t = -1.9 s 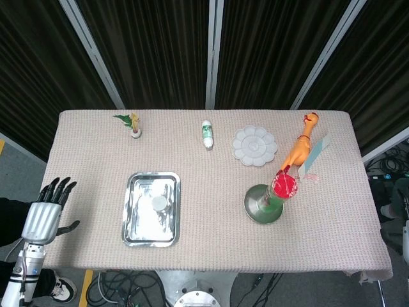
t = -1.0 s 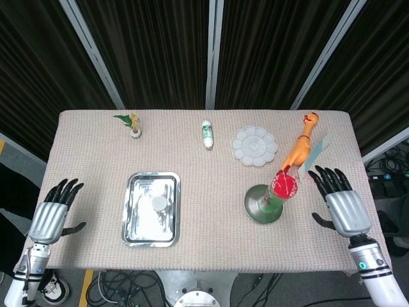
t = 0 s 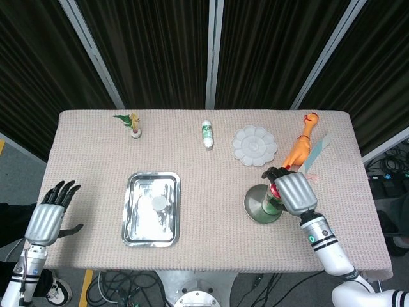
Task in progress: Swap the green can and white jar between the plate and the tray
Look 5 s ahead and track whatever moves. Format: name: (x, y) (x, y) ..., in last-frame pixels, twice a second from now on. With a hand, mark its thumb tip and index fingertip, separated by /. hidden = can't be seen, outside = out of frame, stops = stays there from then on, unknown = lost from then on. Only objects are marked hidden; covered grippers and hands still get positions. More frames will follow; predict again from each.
green can with red lid: (278, 195) (247, 185) (211, 174) (195, 173) stops
small white jar: (160, 204) (160, 204) (160, 204) (160, 204) (160, 204) (160, 204) (160, 204) (160, 204) (160, 204) (162, 206) (173, 213)
left robot hand: (83, 224)/(81, 185) (83, 225)/(80, 185) (80, 226)/(77, 186) (78, 226)/(74, 187) (82, 225)/(80, 186) (108, 226)/(112, 187) (136, 225)/(152, 188) (154, 217)/(165, 190) (159, 216)/(167, 195) (161, 217)/(170, 198) (168, 221)/(182, 205)
right robot hand: (270, 200)/(262, 177) (240, 192)/(231, 171) (205, 182)/(194, 163) (190, 182)/(175, 155) (194, 180)/(174, 142) (257, 176)/(251, 131) (317, 194)/(326, 147) (333, 200)/(349, 154) (339, 199)/(357, 154) (343, 199)/(363, 155) (347, 199)/(368, 154)

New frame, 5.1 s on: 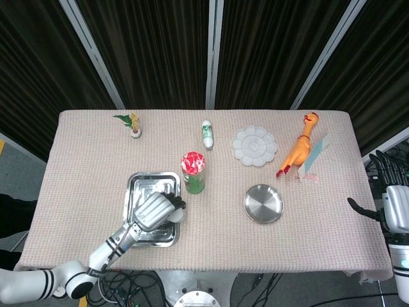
green can with red lid: (193, 173) (193, 173) (193, 173) (193, 173) (193, 173) (193, 173) (193, 173) (192, 172) (190, 170) (160, 178) (152, 182)
small white jar: (176, 214) (209, 221) (217, 219) stops
left robot hand: (170, 222)/(185, 206) (203, 229)/(219, 214) (208, 229)/(229, 211) (173, 215)/(187, 195) (140, 189)/(149, 159) (161, 183)/(176, 144) (189, 187)/(211, 152) (190, 182)/(209, 152) (189, 179)/(202, 155) (158, 185)/(168, 162) (148, 191)/(160, 166)
right robot hand: (348, 198)/(369, 154) (362, 198)/(386, 156) (364, 198)/(390, 157) (364, 196)/(389, 155) (361, 195)/(385, 152) (356, 195)/(380, 150) (354, 195)/(379, 150) (356, 195)/(382, 150) (355, 195)/(382, 150) (349, 196)/(372, 152) (343, 197)/(363, 153)

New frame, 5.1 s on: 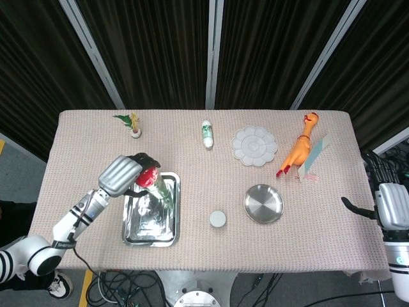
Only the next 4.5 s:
small white jar: (218, 219) (218, 219) (218, 219) (218, 219) (217, 219) (220, 215) (242, 206) (269, 202) stops
left robot hand: (147, 192)/(160, 166) (139, 188)/(152, 154) (101, 186)/(106, 150) (75, 205)/(72, 172) (75, 214)/(71, 182) (75, 217)/(72, 186) (78, 219)/(76, 187) (80, 220)/(78, 188) (80, 220)/(77, 188) (72, 226)/(70, 194)
right robot hand: (342, 198)/(362, 153) (339, 198)/(357, 153) (290, 213)/(286, 172) (233, 234)/(211, 201) (222, 231)/(205, 208) (220, 224)/(208, 210) (242, 216)/(233, 201) (270, 211)/(262, 190) (273, 216)/(263, 182) (332, 227)/(336, 189)

